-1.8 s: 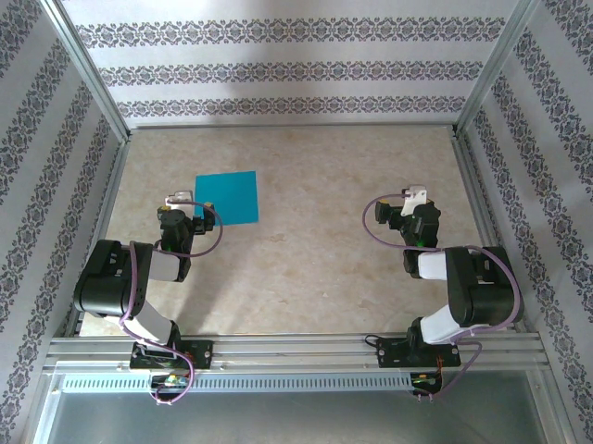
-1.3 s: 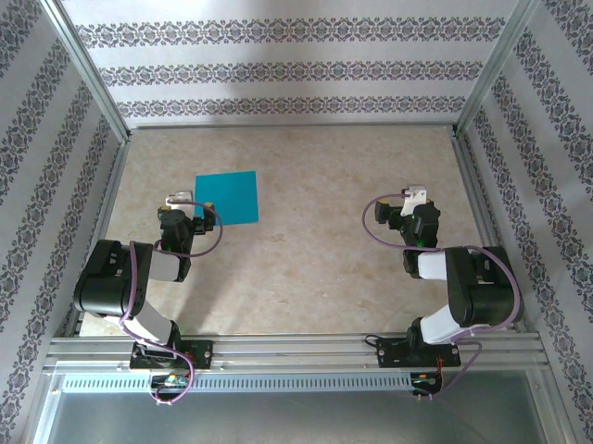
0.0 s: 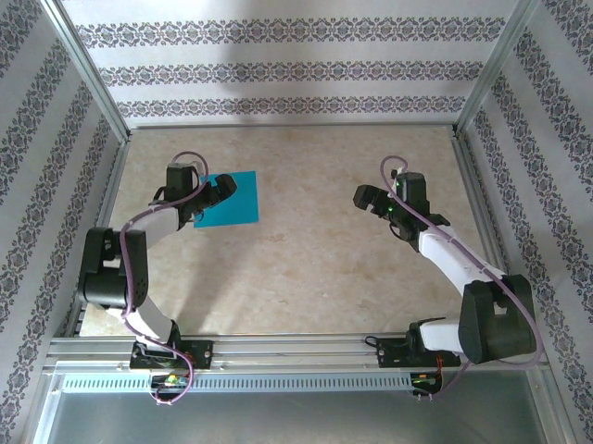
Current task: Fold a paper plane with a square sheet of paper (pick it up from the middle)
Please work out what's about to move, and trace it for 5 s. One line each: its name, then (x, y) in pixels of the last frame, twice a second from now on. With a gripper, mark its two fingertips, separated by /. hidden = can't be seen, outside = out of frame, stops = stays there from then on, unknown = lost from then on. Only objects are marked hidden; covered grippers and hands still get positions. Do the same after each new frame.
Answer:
teal square sheet of paper: (226, 199) (235, 206) (254, 218) (279, 232) (294, 241) (294, 241) (294, 241) (294, 241) (297, 237) (302, 230) (308, 222)
robot's left gripper: (210, 199)/(232, 185) (217, 210)/(238, 195) (267, 243)/(290, 229) (277, 242)/(299, 227) (269, 237)/(294, 226) (277, 233)/(306, 226) (281, 237)/(312, 239) (281, 243)/(311, 244) (282, 245)/(310, 244) (284, 244)/(296, 243) (302, 224)/(309, 221)
robot's right gripper: (360, 194)/(387, 204) (356, 194)/(382, 205) (356, 198)/(380, 210) (330, 226)/(347, 233) (306, 242)/(318, 246) (314, 241)/(327, 245) (349, 231)/(368, 241) (350, 232)/(373, 244) (349, 233)/(373, 244) (348, 232)/(373, 244) (352, 215)/(375, 228)

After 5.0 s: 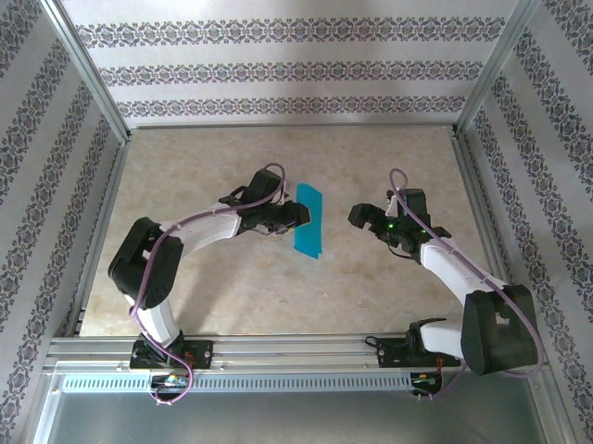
teal square sheet of paper: (308, 222) (305, 237) (303, 237) stops
robot's left gripper: (301, 224)/(309, 220) (295, 240)/(304, 236) (293, 242)/(301, 238) (292, 243)/(300, 240) (292, 244)/(300, 241) (291, 246)/(299, 242) (291, 246)/(299, 243) (291, 246)/(299, 243) (292, 244)/(301, 241) (270, 226)/(285, 222) (296, 234)/(303, 230)
robot's right gripper: (352, 215)/(375, 228) (347, 219)/(368, 233) (341, 222)/(361, 237) (340, 224)/(360, 239) (338, 226)/(359, 241) (329, 227)/(346, 239) (309, 237)/(312, 239) (310, 241)/(311, 242) stops

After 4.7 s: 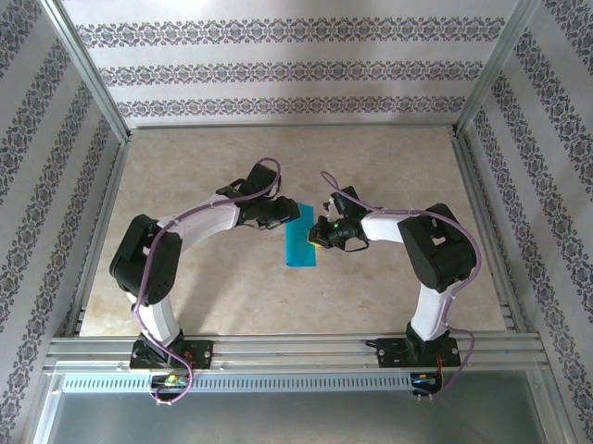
robot's left gripper: (287, 221)/(297, 217) (296, 235)/(304, 231) (291, 240)/(299, 238) (285, 236)/(292, 235) (292, 241)/(300, 239) (280, 249)/(286, 246) (290, 249)/(296, 246) (286, 259)/(291, 256) (287, 257)/(292, 255) (279, 269)/(284, 267) (292, 233)/(297, 231)

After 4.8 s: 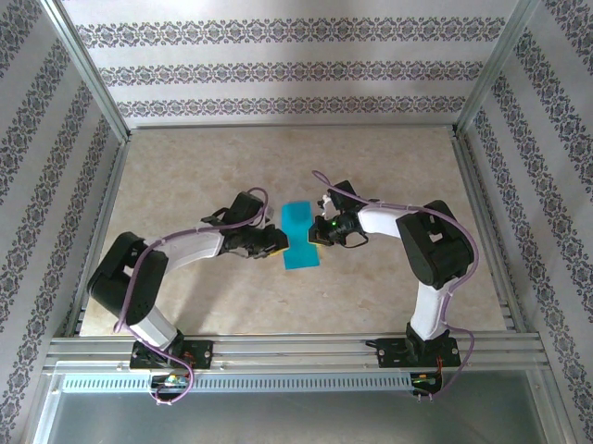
robot's left gripper: (283, 249)/(288, 247) (290, 234)/(295, 232) (276, 225)/(280, 222) (293, 217)/(298, 215) (288, 222)/(292, 220) (277, 210)/(282, 208) (268, 205)/(273, 203) (279, 221)/(283, 218) (284, 223)/(288, 221) (290, 225)/(294, 223) (292, 226)/(296, 223)
robot's right gripper: (311, 241)/(312, 242) (312, 242)/(313, 242) (314, 242)/(315, 242) (315, 242)/(316, 242) (315, 242)/(316, 243) (315, 243)/(317, 243) (315, 240)/(316, 241) (314, 236)/(316, 236) (319, 237)/(323, 238) (320, 240)/(325, 241) (319, 250)/(323, 251)

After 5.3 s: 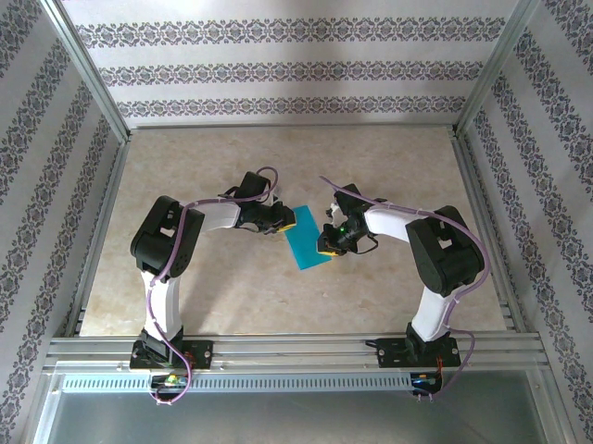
robot's left gripper: (292, 225)/(296, 223) (298, 239)/(301, 237) (298, 245)/(302, 244) (299, 246)/(302, 244) (300, 243)/(303, 241) (296, 242)/(300, 241) (294, 235)/(298, 235) (285, 220)/(289, 220) (264, 198)/(269, 197) (253, 209)/(264, 204) (272, 221)/(282, 216)
robot's right gripper: (319, 252)/(323, 253) (321, 253)/(324, 254) (314, 250)/(317, 251) (304, 261)/(306, 261) (305, 264)/(307, 264) (306, 264)/(308, 264) (306, 262)/(308, 263) (305, 260)/(307, 260) (304, 259)/(308, 259) (325, 234)/(332, 236) (323, 252)/(328, 253)

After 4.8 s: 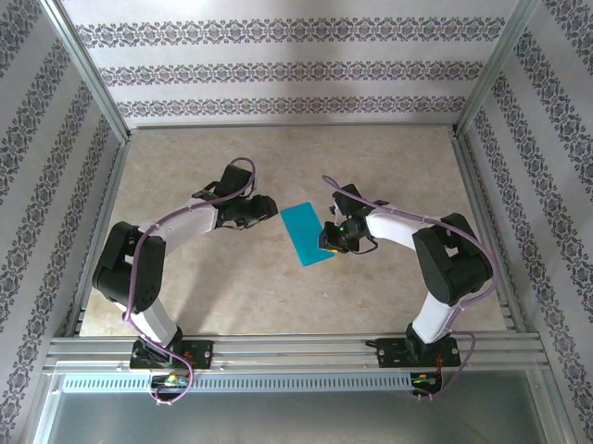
robot's left gripper: (264, 218)/(275, 213) (284, 227)/(293, 222) (296, 229)/(300, 227) (295, 234)/(298, 232) (295, 234)/(298, 232) (295, 234)/(298, 232) (295, 234)/(299, 232) (295, 229)/(300, 227) stops
robot's right gripper: (322, 247)/(328, 248) (314, 251)/(319, 255) (324, 236)/(331, 243) (322, 252)/(329, 258) (319, 254)/(325, 258) (317, 255)/(321, 258) (317, 255)/(319, 256) (323, 260)/(324, 260) (322, 258)/(322, 258) (312, 242)/(312, 242) (304, 242)/(304, 242)

